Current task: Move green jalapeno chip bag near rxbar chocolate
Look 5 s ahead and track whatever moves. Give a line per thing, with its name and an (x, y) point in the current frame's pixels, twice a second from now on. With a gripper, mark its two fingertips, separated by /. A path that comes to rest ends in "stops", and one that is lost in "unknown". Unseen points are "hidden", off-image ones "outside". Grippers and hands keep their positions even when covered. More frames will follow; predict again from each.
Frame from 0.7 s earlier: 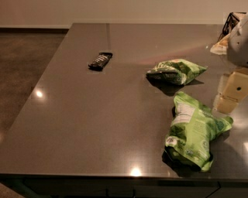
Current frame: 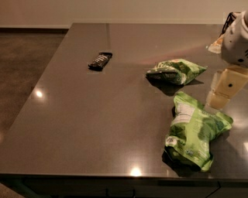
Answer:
green jalapeno chip bag: (177, 72) (177, 72) (177, 72) (177, 72) (177, 72) (177, 71) (172, 70) (159, 64) (146, 59) (136, 56) (133, 56)
robot gripper with tan fingers: (210, 111)/(208, 99) (190, 97)/(191, 86) (170, 83)/(174, 73) (165, 82)/(170, 69) (163, 83)/(169, 68) (162, 82)/(168, 69) (164, 77)/(167, 71) (151, 70)/(153, 64) (137, 62)/(140, 58) (127, 58)/(129, 52) (123, 59)/(126, 51)

